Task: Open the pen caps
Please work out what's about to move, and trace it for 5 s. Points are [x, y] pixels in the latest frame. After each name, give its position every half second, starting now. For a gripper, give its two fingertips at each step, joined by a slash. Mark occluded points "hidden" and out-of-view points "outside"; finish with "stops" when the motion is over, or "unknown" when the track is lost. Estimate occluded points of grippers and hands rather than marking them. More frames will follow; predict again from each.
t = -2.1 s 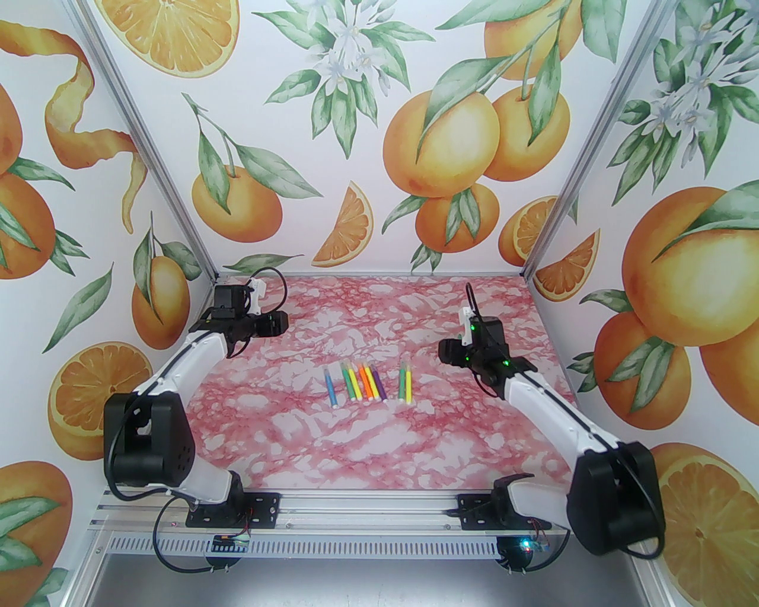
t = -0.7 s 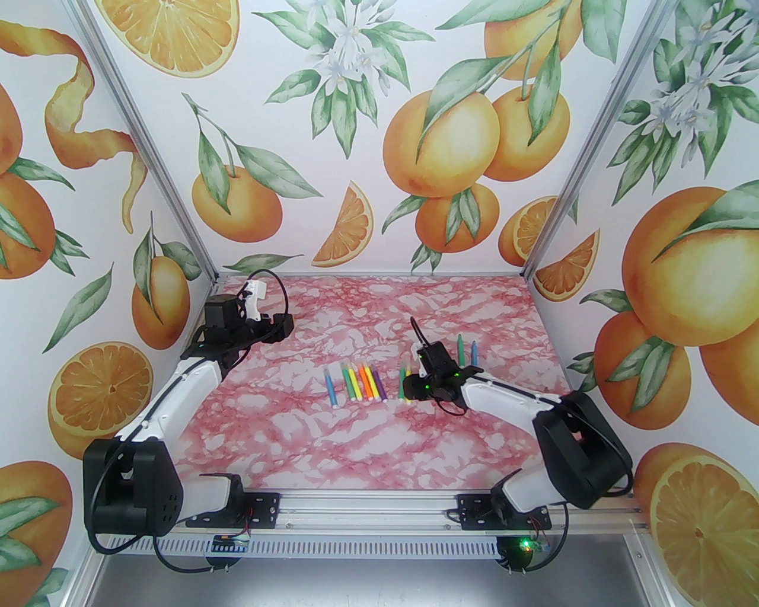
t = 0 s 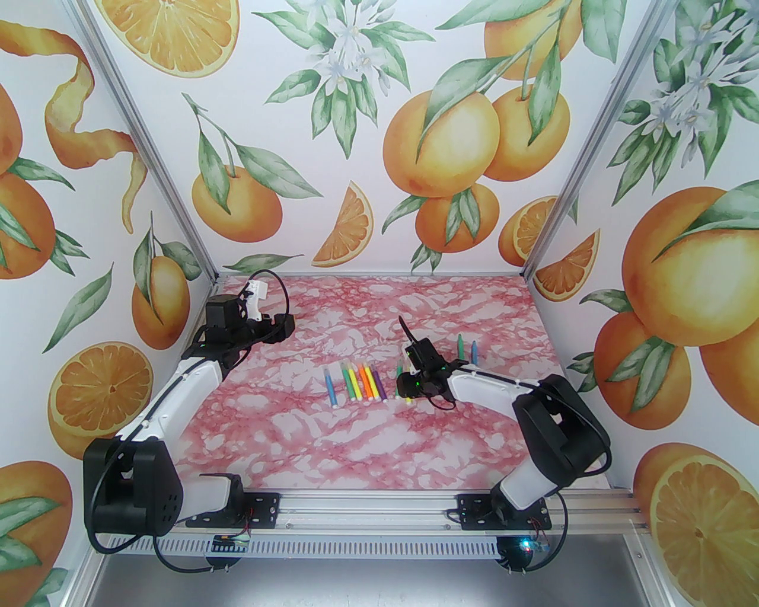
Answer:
yellow highlighter pen: [408, 386] [409, 385] [412, 384] [411, 379] [400, 366] [383, 359] [373, 354] stops
clear cap of yellow pen: [408, 366] [407, 366] hidden hidden [394, 346] [376, 338] [366, 334] stops
clear cap of green pen: [401, 362] [400, 362] [390, 364] [385, 365] [385, 365] [385, 365] hidden hidden hidden hidden hidden
left gripper: [292, 322]/[292, 331] [293, 323]/[293, 331] [298, 324]/[298, 332] [314, 326]/[314, 335] [334, 324]/[333, 334] [346, 324]/[345, 334] [360, 330]/[359, 339] [367, 332]/[366, 340] stops
right gripper: [401, 388]/[413, 388] [404, 389]/[415, 388] [408, 389]/[416, 388] [409, 385]/[415, 384] [400, 376]/[406, 373] [384, 369]/[390, 366] [374, 364]/[380, 362] stops

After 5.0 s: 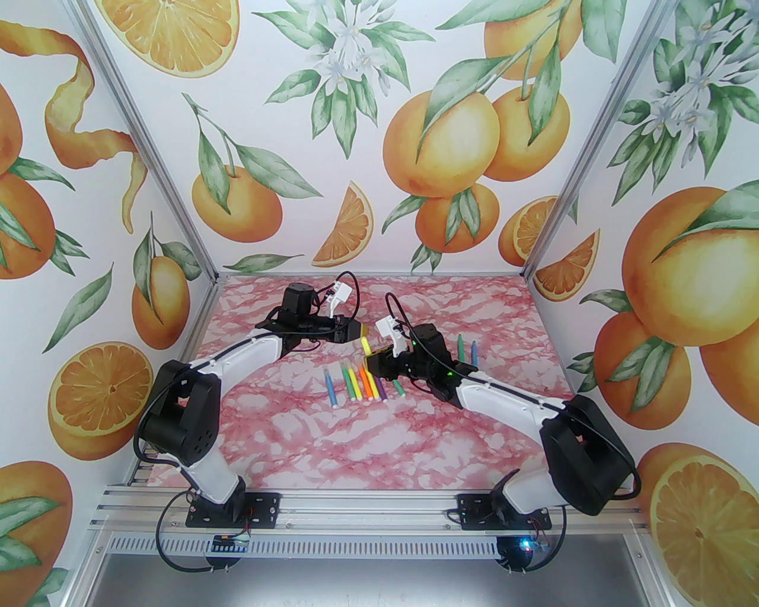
yellow highlighter pen: [369, 352] [369, 352] [369, 352] [369, 356] [371, 364] [376, 373] [388, 366] [406, 355] hidden hidden hidden
clear cap of yellow pen: [363, 332] [363, 332] [363, 332] [361, 336] [350, 332] [334, 321] hidden hidden hidden hidden hidden
left gripper: [366, 330]/[366, 334] [366, 328]/[366, 333] [366, 328]/[366, 333] [365, 332]/[365, 337] [354, 328]/[354, 333] [337, 318]/[337, 322] [315, 326]/[315, 331] [301, 338]/[301, 343] [298, 345]/[300, 347] [295, 349]/[299, 350] [293, 352]/[298, 352]
right gripper: [369, 363]/[375, 360] [369, 364]/[375, 362] [370, 365]/[376, 362] [370, 368]/[376, 366] [373, 375]/[379, 372] [378, 384]/[384, 381] [390, 379]/[396, 377] [407, 370]/[413, 368] [421, 363]/[427, 362] [430, 360]/[436, 359] [436, 359]/[442, 359]

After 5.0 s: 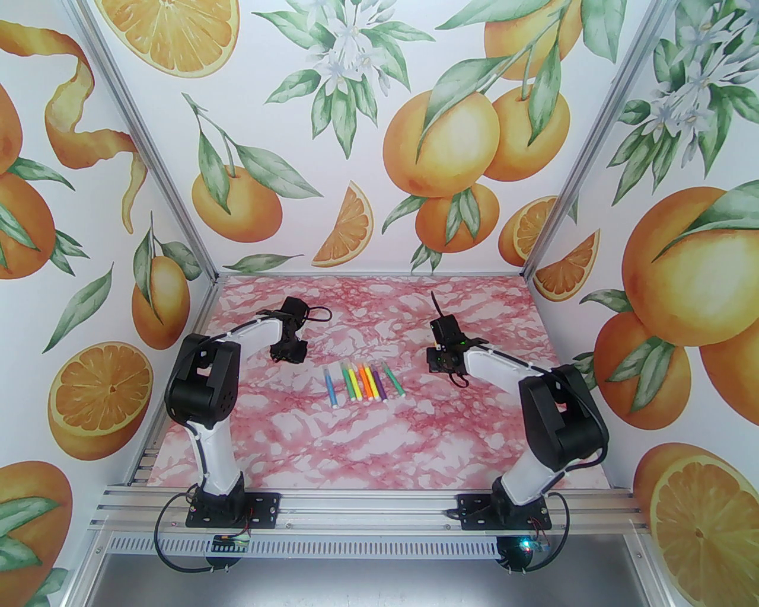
left gripper: [293, 352]/[298, 352] [290, 353]/[295, 353] [286, 353]/[294, 353] [287, 350]/[297, 351] [301, 339]/[305, 345] [301, 334]/[303, 341] stops
right gripper: [436, 359]/[442, 359] [441, 361]/[447, 361] [445, 362]/[451, 362] [449, 360]/[454, 360] [449, 360]/[455, 360] [448, 360]/[455, 360] [446, 360]/[458, 360] [445, 360]/[457, 360] [422, 357]/[433, 355] [407, 365]/[417, 362] [392, 374]/[402, 370]

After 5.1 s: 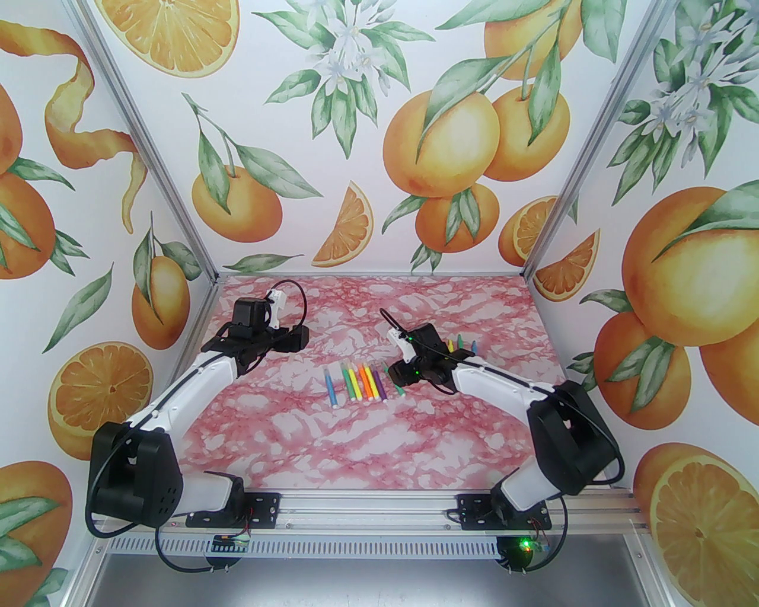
green highlighter pen: [395, 382] [395, 382] [395, 382] [395, 382] [395, 381] [398, 375] [396, 362] [385, 352] [374, 349] [366, 349] [362, 352]
clear cap of green pen: [385, 365] [385, 365] [385, 365] [385, 365] [386, 364] [389, 357] [387, 344] [376, 333] [364, 330] [357, 332] [353, 335]
left gripper: [306, 334]/[306, 343] [305, 334]/[305, 343] [304, 334]/[304, 343] [304, 334]/[304, 343] [304, 334]/[304, 342] [305, 333]/[305, 341] [312, 330]/[312, 338] [327, 325]/[327, 333] [343, 329]/[343, 337] [353, 332]/[353, 340] [356, 333]/[356, 339]
right gripper: [389, 376]/[398, 371] [389, 379]/[399, 374] [390, 382]/[400, 377] [391, 384]/[400, 380] [394, 384]/[399, 381] [397, 379]/[402, 376] [397, 369]/[402, 366] [386, 360]/[391, 357] [375, 357]/[380, 354] [368, 357]/[372, 353] [363, 358]/[368, 354]

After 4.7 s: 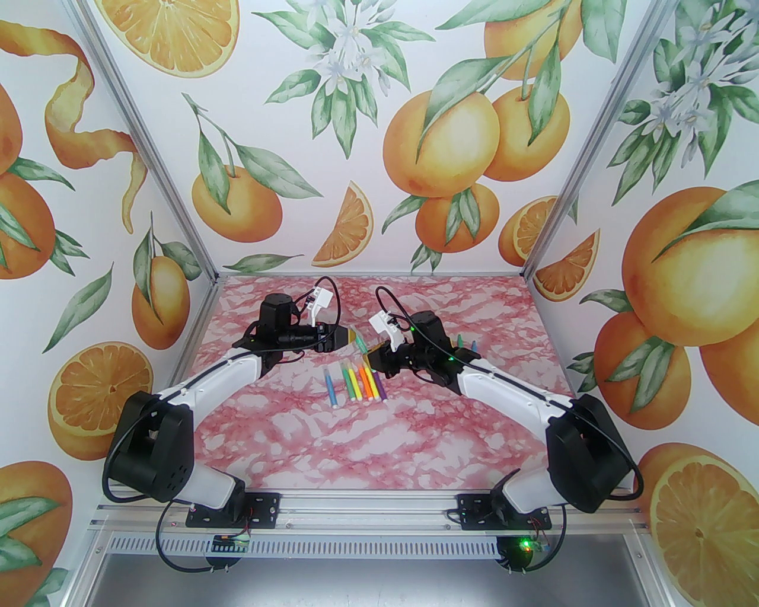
green highlighter pen: [364, 350] [361, 353] [361, 353] [361, 353] [361, 353] [361, 353] [361, 353] [361, 359] [362, 371] [368, 371] [377, 364]
clear cap of green pen: [355, 333] [353, 336] [352, 337] [352, 337] [352, 337] [352, 337] [350, 335] [341, 327] [324, 315] [317, 314] hidden
left gripper: [355, 332]/[355, 340] [357, 333]/[357, 338] [357, 333]/[357, 338] [357, 333]/[357, 338] [357, 333]/[357, 338] [357, 333]/[357, 338] [355, 332]/[355, 337] [345, 323]/[345, 328] [327, 311]/[327, 316] [314, 315]/[314, 319] [303, 325]/[303, 330]
right gripper: [365, 357]/[370, 353] [361, 359]/[367, 355] [361, 359]/[366, 356] [361, 359]/[366, 356] [361, 360]/[366, 356] [361, 360]/[366, 357] [361, 360]/[366, 357] [362, 367]/[367, 363] [366, 379]/[370, 375] [371, 379]/[376, 376] [380, 373]/[385, 370]

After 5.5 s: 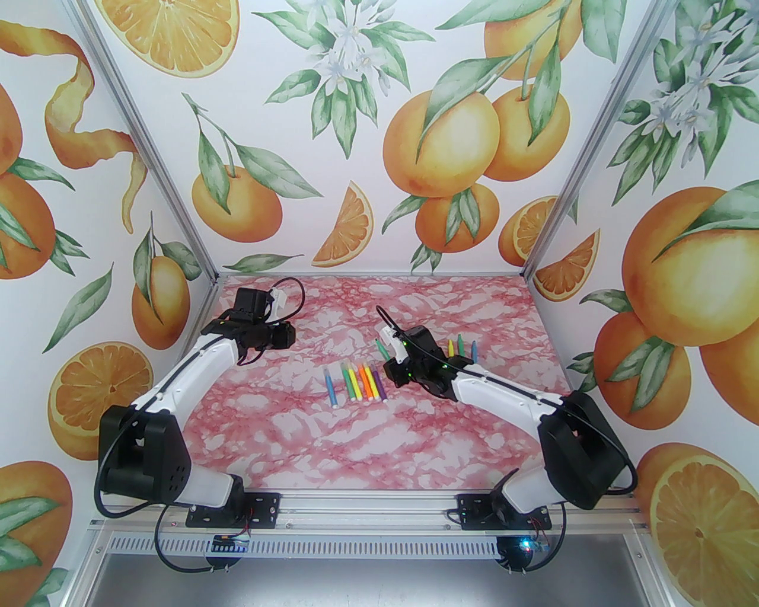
green highlighter pen: [387, 357] [401, 354] hidden hidden hidden [436, 354] [436, 354] [436, 354] hidden hidden [436, 354]
left gripper: [292, 335]/[292, 340] [281, 344]/[283, 347] [277, 350]/[281, 351] [274, 355]/[278, 355] [272, 357]/[276, 357] [270, 357]/[278, 357] [269, 356]/[281, 356] [280, 347]/[287, 351] [293, 336]/[295, 344] [299, 331]/[300, 340] [303, 328]/[303, 336]
right gripper: [389, 368]/[395, 364] [404, 364]/[410, 362] [415, 360]/[421, 359] [427, 358]/[433, 357] [432, 358]/[438, 358] [432, 358]/[440, 358] [431, 358]/[443, 358] [432, 358]/[444, 358] [408, 358]/[419, 356] [390, 368]/[400, 365] [377, 380]/[386, 375]

